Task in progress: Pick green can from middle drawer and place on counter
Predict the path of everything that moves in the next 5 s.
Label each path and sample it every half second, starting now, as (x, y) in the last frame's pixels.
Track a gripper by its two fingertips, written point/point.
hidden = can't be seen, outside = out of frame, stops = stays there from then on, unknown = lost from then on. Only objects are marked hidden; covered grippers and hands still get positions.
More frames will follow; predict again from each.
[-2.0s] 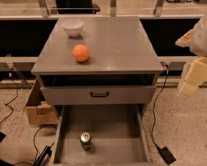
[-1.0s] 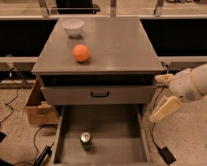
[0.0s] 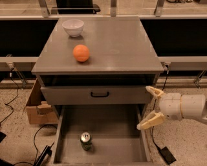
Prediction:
green soda can: (86, 141) (86, 141) (86, 141) (86, 141) (86, 141) (86, 141) (86, 141) (91, 142) (96, 142) (108, 137) (125, 115)
robot gripper with yellow fingers: (146, 88)/(138, 127) (141, 89)/(134, 128) (127, 92)/(123, 131) (114, 104)/(111, 142) (103, 114)/(101, 151) (93, 118)/(90, 152) (83, 125)/(81, 148) (87, 127)/(86, 147) (92, 130)/(90, 147) (102, 125)/(101, 140) (118, 102)/(118, 117)

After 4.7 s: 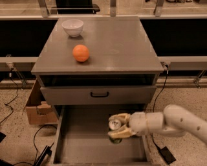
green soda can: (115, 131) (130, 107) (140, 79) (143, 49) (141, 30) (129, 37) (122, 42) (121, 42) (121, 42) stops
robot gripper with yellow fingers: (109, 119)/(108, 134) (123, 93)/(123, 109) (132, 64)/(132, 78) (137, 33)/(135, 44) (138, 13)/(133, 22) (125, 24)/(120, 30) (117, 29)/(113, 35) (117, 29)/(113, 35) (116, 29)/(112, 36) (121, 29)/(109, 40) (130, 26)/(107, 44)

